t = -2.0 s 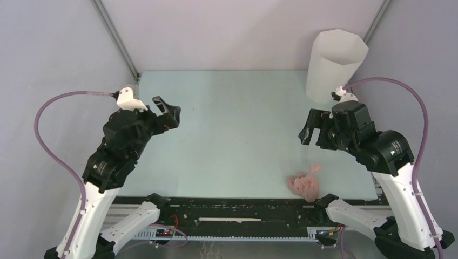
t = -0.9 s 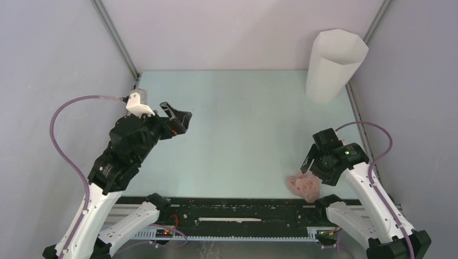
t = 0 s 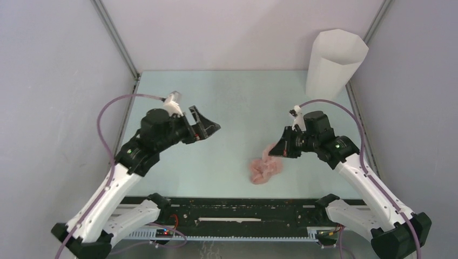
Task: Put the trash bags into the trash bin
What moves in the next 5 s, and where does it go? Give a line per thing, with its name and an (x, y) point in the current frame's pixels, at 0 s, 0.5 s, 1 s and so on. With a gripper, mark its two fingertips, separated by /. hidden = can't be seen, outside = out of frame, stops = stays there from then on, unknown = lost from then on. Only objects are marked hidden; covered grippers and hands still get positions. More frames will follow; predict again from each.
pink plastic trash bag: (266, 167) (272, 163) (275, 166) (269, 160) (252, 148) (241, 144) (243, 149) (243, 159) (244, 160) (247, 160) (253, 170)
robot's left gripper: (204, 131)/(220, 126) (228, 153)/(246, 151) (246, 167)/(262, 166) (256, 165)/(258, 165) (214, 129)/(214, 129) (197, 131)/(197, 131) (210, 137)/(210, 137) (217, 142)/(217, 142) (220, 142)/(220, 142) (207, 143)/(222, 136) (209, 151)/(220, 144)
robot's right gripper: (269, 154)/(269, 154) (275, 146)/(275, 146) (284, 153)/(284, 153) (288, 154)/(288, 154) (289, 154)/(289, 154) (290, 155)/(290, 155) (287, 155)/(288, 155) (277, 153)/(291, 150) (239, 169)/(251, 158) (248, 155)/(248, 155) (243, 158)/(243, 158)

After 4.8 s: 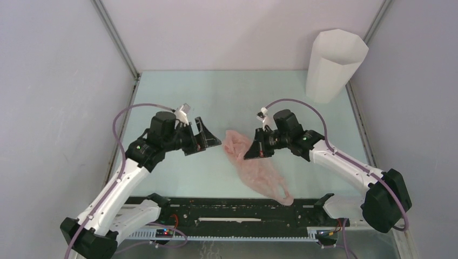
pink plastic trash bag: (256, 168) (248, 172) (253, 175) (250, 163) (248, 157) (245, 159) (245, 160) (245, 161) (244, 160) (231, 154) (229, 165)
robot's left gripper: (206, 147)/(220, 142) (222, 153)/(232, 147) (231, 148)/(231, 148) (230, 133)/(230, 133) (229, 127)/(229, 127) (230, 128)/(230, 128) (218, 136)/(229, 126) (219, 134)/(235, 137) (224, 133)/(234, 136) (211, 130)/(211, 130) (207, 142)/(207, 142)
robot's right gripper: (244, 157)/(244, 157) (244, 159)/(244, 159) (248, 159)/(248, 159) (262, 145)/(264, 145) (248, 143)/(259, 137) (235, 142)/(235, 142) (233, 136)/(233, 136) (230, 128)/(230, 128) (226, 130)/(226, 130) (254, 122)/(267, 129) (270, 169)/(283, 179)

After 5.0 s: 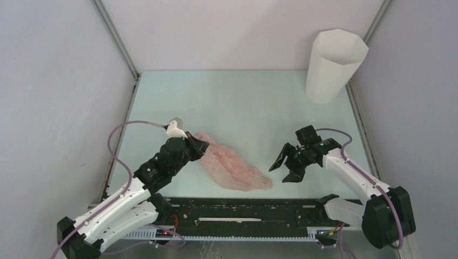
robot's left gripper: (207, 142)/(207, 142) (209, 142)/(209, 142) (211, 144)/(211, 144) (200, 152)/(215, 146) (186, 163)/(202, 153) (188, 160)/(198, 152) (200, 154)/(200, 154) stops
robot's right gripper: (270, 170)/(282, 180) (265, 175)/(278, 183) (265, 182)/(265, 182) (265, 166)/(265, 166) (265, 166)/(265, 166) (266, 167)/(266, 167) (258, 169)/(269, 171) (260, 166)/(272, 166) (263, 159)/(277, 159) (264, 170)/(274, 167) (266, 157)/(266, 157)

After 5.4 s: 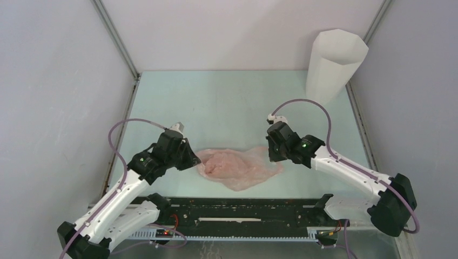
pink plastic trash bag: (238, 167) (232, 70) (228, 101) (216, 43) (218, 85) (228, 78) (228, 90) (232, 85) (244, 56) (225, 125) (225, 96)
robot's left gripper: (199, 161)/(199, 161) (207, 70)/(207, 70) (204, 103)/(204, 103) (202, 64)/(202, 64) (202, 98)/(202, 98) (200, 67)/(200, 67) (198, 103)/(198, 103) (205, 95)/(205, 95) (189, 91)/(189, 91) (204, 108)/(204, 108) (190, 102)/(190, 102)
robot's right gripper: (271, 155)/(271, 155) (262, 84)/(262, 84) (256, 90)/(256, 90) (248, 75)/(248, 75) (267, 86)/(267, 86) (260, 68)/(260, 68) (264, 101)/(264, 101) (249, 90)/(249, 90) (278, 90)/(278, 90) (256, 113)/(256, 113) (277, 97)/(277, 97)

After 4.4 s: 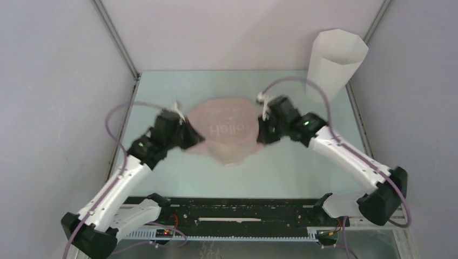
pink plastic trash bag: (225, 129) (225, 100) (224, 101) (218, 113) (211, 115) (207, 122) (206, 124) (207, 125) stops
white faceted trash bin: (334, 64) (334, 64) (334, 64) (334, 64) (334, 64) (334, 64) (334, 65) (338, 67) (324, 78) (293, 92) (281, 105)
robot's left gripper: (204, 139)/(204, 139) (172, 81)/(172, 81) (201, 136)/(201, 136) (182, 95)/(182, 95) (177, 100)/(177, 100) (181, 106)/(181, 106) (184, 107)/(184, 107) stops
robot's right gripper: (259, 140)/(259, 140) (291, 82)/(291, 82) (257, 135)/(257, 135) (253, 118)/(253, 118) (270, 82)/(287, 83) (315, 41)/(332, 46) (315, 54)/(332, 55) (318, 58)/(325, 58) (307, 64)/(307, 64) (265, 93)/(265, 93) (258, 105)/(258, 105)

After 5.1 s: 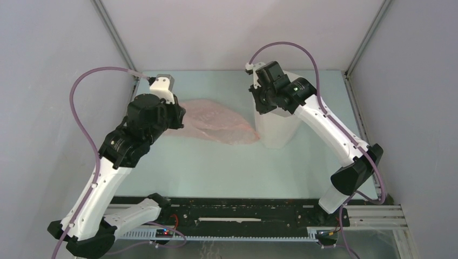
pink plastic trash bag: (210, 122) (208, 122) (207, 126) (204, 132) (199, 126) (193, 98) (188, 71) (230, 62) (276, 70) (289, 86) (304, 88)
robot's left gripper: (185, 110)/(185, 110) (184, 112)/(184, 112) (175, 114)/(175, 114) (173, 114)/(173, 114) (173, 106)/(173, 106) (172, 105)/(172, 105) (197, 103)/(197, 103) (210, 100)/(224, 105) (175, 79)/(193, 84) (230, 60)/(245, 59) (271, 76)/(275, 75)
robot's right gripper: (258, 108)/(258, 108) (251, 105)/(267, 98) (204, 138)/(215, 119) (195, 132)/(204, 120) (191, 147)/(201, 134) (199, 123)/(199, 123) (201, 66)/(201, 66) (234, 56)/(234, 56) (303, 58)/(303, 58) (300, 76)/(300, 76) (307, 72)/(307, 72)

